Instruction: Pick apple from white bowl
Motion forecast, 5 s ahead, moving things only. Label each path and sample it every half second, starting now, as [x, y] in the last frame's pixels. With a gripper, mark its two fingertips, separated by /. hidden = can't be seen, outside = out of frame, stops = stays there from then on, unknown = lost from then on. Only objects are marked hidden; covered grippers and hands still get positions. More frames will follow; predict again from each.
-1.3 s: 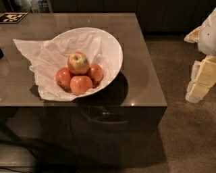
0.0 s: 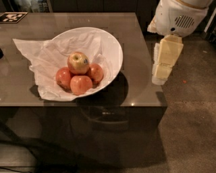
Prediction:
robot gripper: [158, 83]/[151, 31] [153, 80]/[147, 28] [139, 79]/[132, 25] [118, 82]/[108, 26] [107, 81]/[97, 25] [99, 78]/[90, 26] [92, 77]/[86, 30] [89, 77]/[85, 33] [86, 76]/[84, 37] [85, 77]/[84, 41] [84, 77]/[83, 42]

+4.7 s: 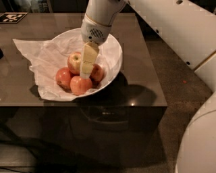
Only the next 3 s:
yellow-red apple with sticker: [78, 63] [78, 63] [78, 63] [78, 63] [78, 63] [78, 59] [79, 54]
robot gripper: [84, 77]/[84, 42] [84, 78]/[83, 43] [82, 79]/[82, 45] [81, 77]/[82, 49] [80, 73]/[82, 54] [81, 70]/[82, 50] [82, 66]/[83, 46]

